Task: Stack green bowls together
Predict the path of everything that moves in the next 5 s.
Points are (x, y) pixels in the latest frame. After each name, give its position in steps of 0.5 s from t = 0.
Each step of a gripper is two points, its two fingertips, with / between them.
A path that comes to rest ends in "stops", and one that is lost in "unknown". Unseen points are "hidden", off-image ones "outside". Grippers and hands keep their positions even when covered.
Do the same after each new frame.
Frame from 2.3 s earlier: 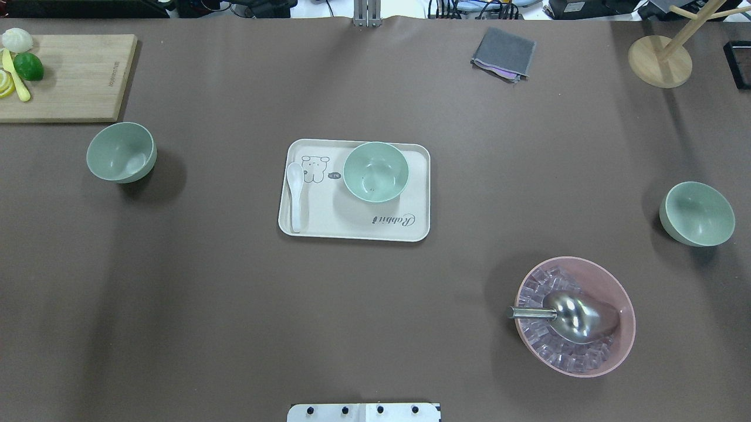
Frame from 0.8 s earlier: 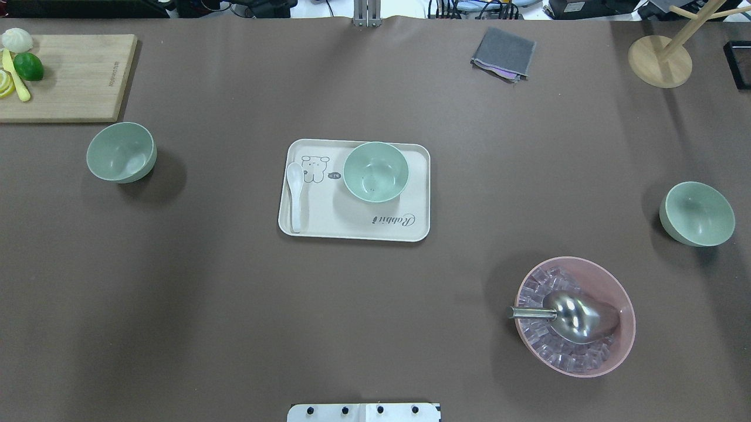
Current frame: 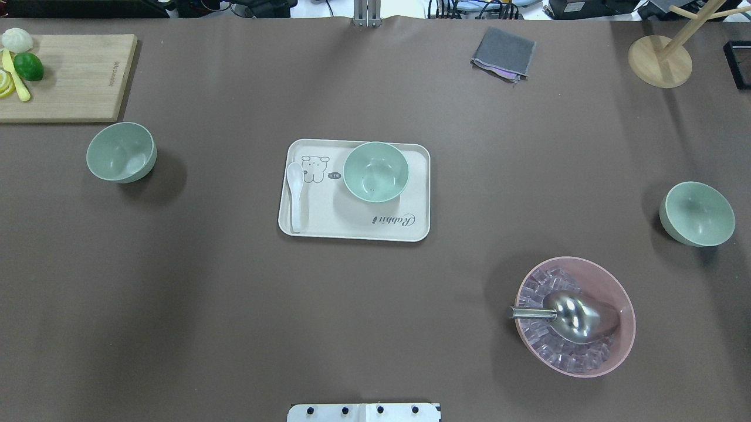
green bowl: (697, 215) (697, 215) (697, 215) (697, 215) (697, 215) (697, 215) (695, 212) (649, 173) (552, 124) (441, 127) (381, 142)
robot's left gripper: outside outside outside outside outside outside outside outside outside outside/(39, 188) (11, 187)/(53, 184)
robot's right gripper: outside outside (747, 179)/outside (714, 186)/(744, 180) (705, 197)/(732, 190) (708, 208)/(726, 203) (714, 210)/(716, 210) (678, 175)/(679, 175) (575, 130)/(576, 130) (462, 137)/(464, 138) (410, 154)/(412, 154)

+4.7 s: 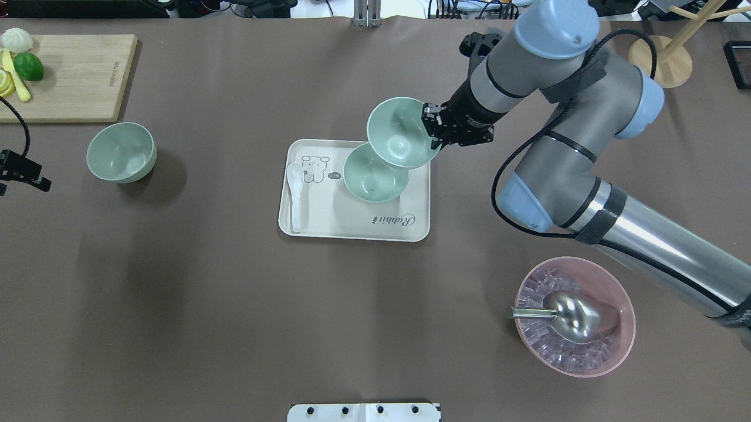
green bowl: (404, 132) (375, 147) (374, 161) (374, 164) stops
green bowl: (121, 152) (121, 152) (121, 152) (121, 152) (121, 152) (121, 152) (121, 152) (127, 153) (137, 153) (228, 149) (320, 145)
robot's left gripper: (5, 190)/(46, 186) (13, 186)/(54, 183) (14, 186)/(56, 183) (14, 186)/(56, 183) (27, 179)/(68, 176) (61, 168)/(101, 164) (74, 162)/(109, 158) (84, 166)/(110, 163) (107, 160)/(109, 159) (166, 138)/(168, 138) (293, 157)/(295, 157)
robot's right gripper: (436, 145)/(437, 145) (406, 160)/(408, 161) (405, 172)/(407, 172) (405, 171)/(406, 172) (403, 170)/(405, 171) (406, 146)/(443, 159) (456, 143)/(497, 156) (465, 146)/(506, 159) (475, 147)/(516, 161) (555, 143)/(595, 153) (650, 149)/(689, 152)

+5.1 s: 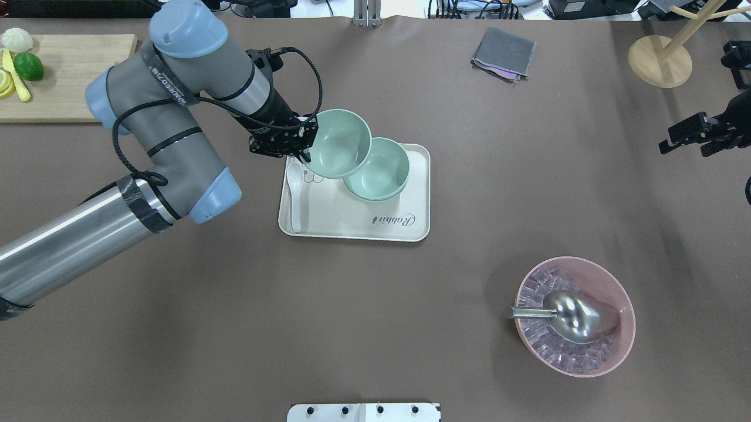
green bowl: (336, 144) (363, 152) (374, 158) (374, 164) stops
robot's left gripper: (303, 158)/(305, 158) (330, 166)/(332, 165) (343, 167)/(345, 166) (334, 166)/(351, 162) (274, 149)/(315, 137) (87, 148)/(127, 153) outside outside outside outside outside
robot's right gripper: (659, 149)/(698, 152) (678, 154)/(716, 155) (679, 155)/(718, 157) (679, 155)/(718, 157) (678, 154)/(716, 155) (691, 152)/(730, 151) (729, 160)/outside outside outside outside outside

